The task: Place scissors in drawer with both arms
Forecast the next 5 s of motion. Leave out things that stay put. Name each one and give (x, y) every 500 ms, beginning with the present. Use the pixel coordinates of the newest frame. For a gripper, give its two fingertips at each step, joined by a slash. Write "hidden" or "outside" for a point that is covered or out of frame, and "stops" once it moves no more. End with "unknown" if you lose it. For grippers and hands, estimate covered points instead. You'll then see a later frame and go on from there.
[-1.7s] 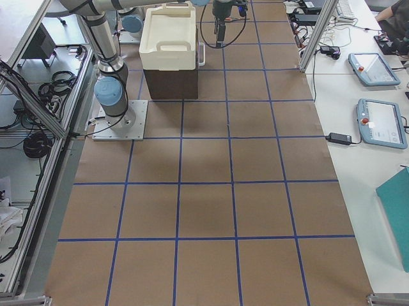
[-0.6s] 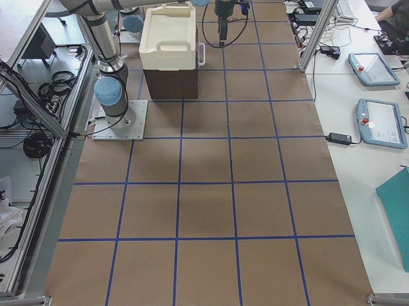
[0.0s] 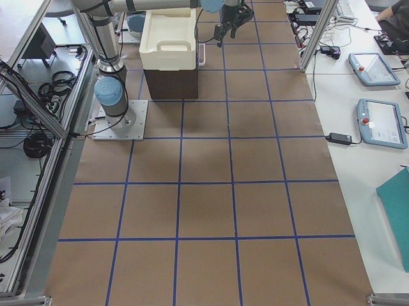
robot's left gripper: outside outside/(228, 4) (230, 6)/(231, 13) (231, 13)/(232, 20) (233, 15)/(234, 22) (235, 15)/(235, 22) (235, 17)/(235, 23) stops
robot's right gripper: (232, 39)/(220, 47) (231, 38)/(217, 43) (227, 43)/(213, 45) (225, 48)/(211, 48) (222, 51)/(208, 50) (218, 54)/(204, 51) (216, 56)/(202, 53) (215, 56)/(201, 53) (213, 57)/(199, 54) (214, 57)/(200, 54) (216, 56)/(203, 54)

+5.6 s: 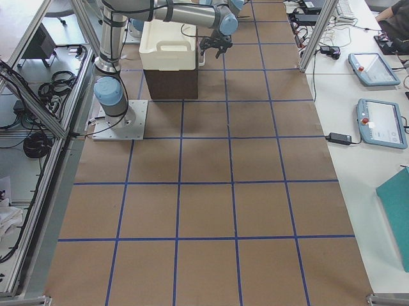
wooden drawer with white handle: (183, 57) (183, 57) (184, 57) (187, 57) (191, 57) (194, 57) (198, 57) (202, 57) (205, 57) (207, 58) (209, 58)
robot's left gripper: (235, 18)/(235, 21) (233, 13)/(234, 16) (229, 0)/(230, 3) outside outside outside stops
robot's right gripper: (216, 58)/(202, 55) (215, 59)/(201, 56) (215, 59)/(202, 57) (220, 57)/(207, 57) (222, 57)/(209, 57) (226, 57)/(212, 58) (230, 56)/(217, 58) (234, 56)/(221, 58) (237, 55)/(224, 58) (240, 55)/(227, 58) (242, 56)/(229, 59)

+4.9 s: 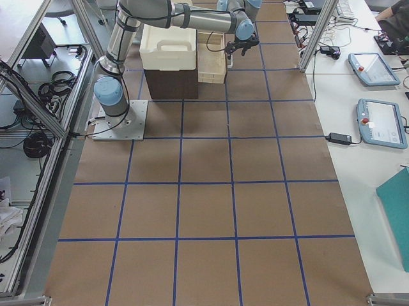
robot's left gripper: outside outside outside outside outside outside outside outside outside (223, 0)/(217, 0) (220, 11)/(214, 11)
robot's right gripper: (242, 56)/(229, 59) (244, 55)/(231, 59) (244, 55)/(232, 59) (244, 49)/(231, 53) (245, 39)/(235, 47) (242, 34)/(241, 46) (243, 36)/(245, 48) (243, 35)/(245, 47) (242, 32)/(244, 44) (239, 31)/(241, 43) (235, 30)/(237, 43)

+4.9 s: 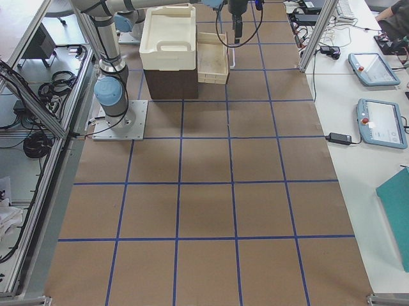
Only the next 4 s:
orange and grey scissors: (220, 21) (217, 33) (214, 43) (211, 50) (210, 55) (208, 58) stops
robot's left gripper: (221, 9)/(214, 9) (219, 26)/(213, 25) (217, 43)/(211, 42) (214, 52)/(208, 51) (212, 55)/(205, 54) (215, 54)/(202, 52) (221, 44)/(205, 42) (232, 17)/(217, 20) outside

